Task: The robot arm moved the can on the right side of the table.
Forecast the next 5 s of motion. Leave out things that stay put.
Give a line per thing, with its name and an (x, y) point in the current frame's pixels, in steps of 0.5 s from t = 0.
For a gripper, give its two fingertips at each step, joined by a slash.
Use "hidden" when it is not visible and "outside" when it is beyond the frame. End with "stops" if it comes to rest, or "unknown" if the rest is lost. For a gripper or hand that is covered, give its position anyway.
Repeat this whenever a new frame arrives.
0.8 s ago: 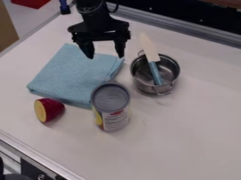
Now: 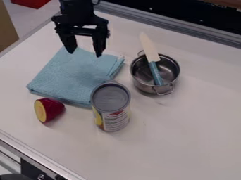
tin can with grey lid: (111, 107) (112, 110) (112, 110) (112, 110) (114, 110) (125, 114) (147, 123) (170, 125) (191, 120) (205, 115) (206, 113)
black robot gripper: (71, 53)/(99, 57) (76, 70)/(90, 87) (73, 77)/(81, 99) (73, 90)/(76, 115) (83, 97)/(85, 123) (100, 103)/(102, 130) (120, 113)/(123, 141) (141, 117)/(148, 146) (160, 115)/(173, 143) (173, 111)/(190, 138) (173, 106)/(190, 132)

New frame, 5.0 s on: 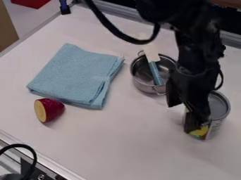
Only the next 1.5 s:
black robot gripper: (173, 106)/(190, 132) (148, 88)/(164, 113) (121, 74)/(140, 94) (89, 73)/(108, 89)

